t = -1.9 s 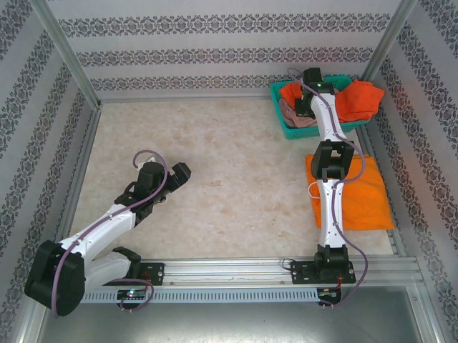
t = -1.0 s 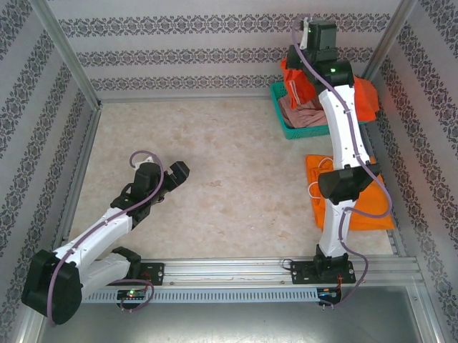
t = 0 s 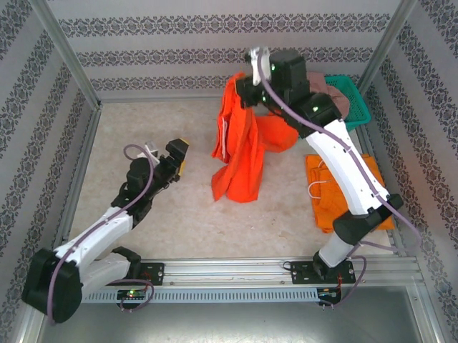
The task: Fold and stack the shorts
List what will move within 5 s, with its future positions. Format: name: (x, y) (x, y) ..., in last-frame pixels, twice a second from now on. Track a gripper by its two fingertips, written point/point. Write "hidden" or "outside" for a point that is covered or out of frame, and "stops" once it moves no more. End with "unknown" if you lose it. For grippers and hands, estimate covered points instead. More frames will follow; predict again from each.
red-orange shorts: (247, 141) (246, 150) (245, 159) (244, 158) (243, 158) (211, 149) (155, 132) (176, 134) (195, 156) (210, 173) (211, 171)
robot's left gripper: (184, 160)/(188, 143) (217, 181)/(217, 161) (222, 171)/(224, 155) (223, 176)/(227, 163) (227, 172)/(228, 169) (183, 116)/(183, 116) (102, 33)/(102, 33) (205, 54)/(206, 54) (220, 98)/(244, 100) (178, 150)/(201, 144) (173, 188)/(193, 177)
robot's right gripper: (239, 81)/(239, 81) (262, 133)/(263, 133) (269, 140)/(269, 140) (271, 142)/(272, 142) (271, 143)/(272, 143) (254, 143)/(254, 143) (167, 146)/(168, 146) (233, 155)/(234, 156) (260, 166)/(283, 177) (232, 145)/(255, 150) (206, 145)/(226, 150)

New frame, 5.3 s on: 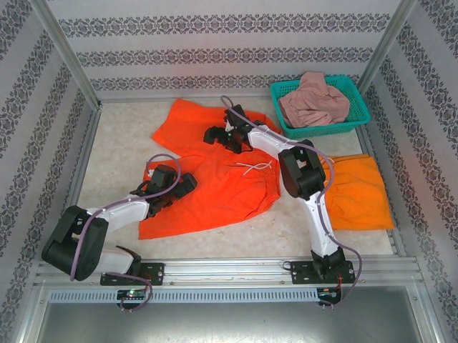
red-orange shorts: (211, 171) (213, 169) (213, 169) (213, 169) (213, 169) (213, 168) (214, 167) (215, 164) (210, 151) (191, 108) (172, 66)
robot's left gripper: (173, 194)/(192, 181) (158, 189)/(174, 173) (148, 208)/(163, 189) (151, 214)/(165, 195) (141, 223)/(154, 206) (142, 238)/(151, 225) (146, 221)/(146, 220) (146, 207)/(146, 207) (140, 190)/(140, 190) (138, 147)/(138, 147) (61, 27)/(61, 27)
robot's right gripper: (208, 140)/(227, 147) (217, 133)/(235, 143) (223, 120)/(245, 120) (252, 156)/(275, 147) (255, 166)/(278, 156) (258, 174)/(279, 162) (271, 204)/(280, 184) (277, 202)/(278, 192) (273, 189)/(273, 189) (249, 132)/(250, 132) (239, 35)/(239, 34)

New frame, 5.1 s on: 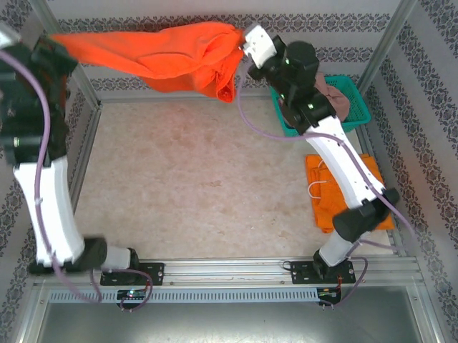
red-orange shorts: (168, 57) (173, 95) (178, 133) (181, 154) (184, 148) (186, 146) (190, 147) (193, 148) (193, 153) (191, 159) (191, 163)
robot's left gripper: (52, 43)/(52, 43) (105, 172)/(105, 172) (102, 173)/(102, 173) (99, 124)/(99, 124) (117, 97)/(117, 97) (140, 88)/(145, 84) (138, 98)/(158, 83) (153, 147)/(170, 132) (150, 171)/(166, 156) (153, 164)/(171, 151) (218, 168)/(224, 166)
robot's right gripper: (249, 40)/(250, 39) (237, 179)/(238, 178) (243, 193)/(243, 192) (252, 169)/(252, 169) (253, 160)/(254, 160) (255, 158)/(267, 157) (237, 141)/(255, 145) (213, 171)/(233, 173) (229, 176)/(248, 179) (245, 164)/(267, 164) (252, 168)/(270, 173)

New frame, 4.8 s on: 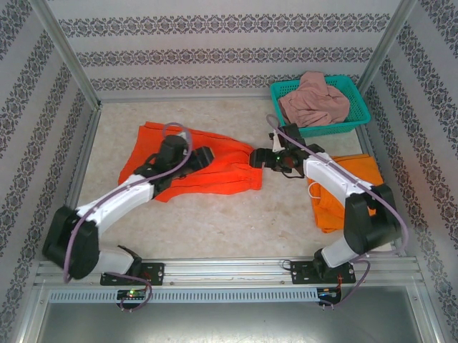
red-orange shorts: (190, 163) (194, 164) (199, 164) (207, 165) (228, 167) (249, 168) (243, 168) (229, 171) (229, 171) (229, 171) (232, 173)
robot's left gripper: (198, 159)/(210, 154) (216, 183)/(220, 181) (210, 179)/(219, 175) (174, 157)/(195, 148) (168, 170)/(189, 160) (168, 172)/(189, 163) (168, 176)/(189, 166) (165, 181)/(185, 170) (156, 177)/(174, 163) (186, 160)/(202, 150) (196, 166)/(207, 156)
robot's right gripper: (253, 161)/(273, 164) (250, 170)/(265, 175) (250, 172)/(254, 174) (271, 170)/(272, 170) (296, 157)/(297, 157) (308, 139)/(309, 139) (289, 132)/(290, 132) (237, 143)/(240, 141) (191, 156)/(209, 155) (229, 161)/(249, 164) (248, 186)/(267, 192)

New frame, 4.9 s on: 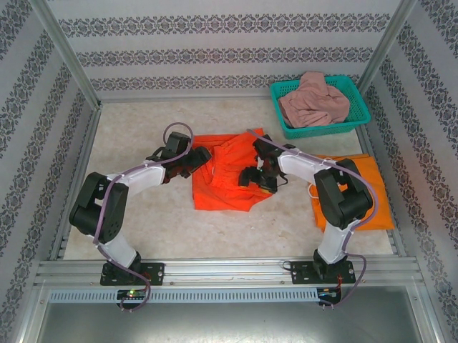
red-orange shorts: (231, 171) (237, 177) (240, 178) (240, 176) (232, 175) (219, 174) (213, 173) (213, 173) (213, 176) stops
robot's left gripper: (195, 166)/(207, 156) (200, 166)/(208, 158) (205, 167)/(211, 161) (209, 165)/(211, 164) (209, 157)/(209, 157) (198, 147)/(198, 147) (163, 165)/(172, 154) (179, 157)/(192, 143) (192, 171)/(207, 157) (195, 166)/(210, 153) (195, 184)/(210, 171)
robot's right gripper: (243, 186)/(262, 191) (244, 162)/(265, 165) (221, 152)/(240, 152) (224, 157)/(234, 157) (229, 149)/(230, 149) (204, 143)/(205, 143) (179, 159)/(190, 164) (212, 137)/(227, 146) (223, 178)/(238, 187) (232, 154)/(253, 159) (234, 166)/(251, 167)

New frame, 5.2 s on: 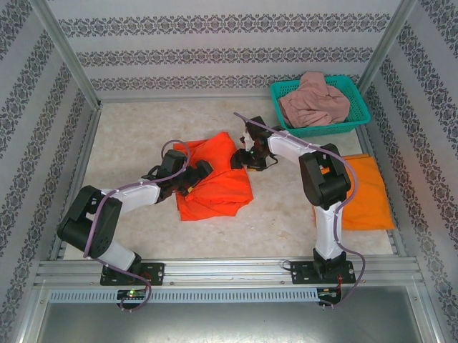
red-orange shorts: (213, 179) (228, 176) (246, 174) (278, 178) (313, 180) (333, 176) (342, 177) (341, 181) stops
robot's left gripper: (195, 184)/(210, 170) (189, 176)/(206, 163) (186, 170)/(203, 158) (185, 172)/(202, 159) (186, 171)/(203, 159) (185, 171)/(202, 159) (185, 171)/(201, 159) (184, 172)/(201, 160) stops
robot's right gripper: (234, 168)/(247, 170) (243, 172)/(243, 172) (272, 160)/(272, 160) (300, 157)/(300, 157) (323, 154)/(324, 154) (344, 149)/(345, 149) (370, 157)/(371, 157) (348, 142)/(378, 141) (313, 111)/(339, 114) (314, 115)/(321, 116) (308, 91)/(309, 92)

